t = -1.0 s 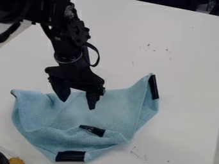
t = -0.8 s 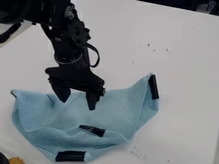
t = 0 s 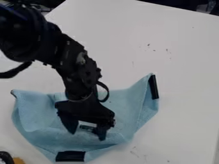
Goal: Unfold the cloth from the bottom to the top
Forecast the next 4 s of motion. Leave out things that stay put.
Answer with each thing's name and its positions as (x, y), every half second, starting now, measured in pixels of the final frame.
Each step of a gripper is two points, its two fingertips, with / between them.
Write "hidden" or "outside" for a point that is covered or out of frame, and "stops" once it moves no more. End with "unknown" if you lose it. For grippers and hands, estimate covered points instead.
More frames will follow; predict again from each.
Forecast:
light blue cloth with black taped corners: (83, 119) (83, 119) (83, 119) (83, 119) (84, 119) (86, 114) (88, 105) (92, 97) (93, 92)
black robot gripper: (73, 134)/(102, 141) (71, 138)/(95, 143) (77, 140)/(87, 143) (80, 130)/(87, 133) (85, 103)/(92, 105) (88, 74)/(94, 76) (86, 56)/(91, 57) (89, 47)/(94, 49) (92, 43)/(97, 45)

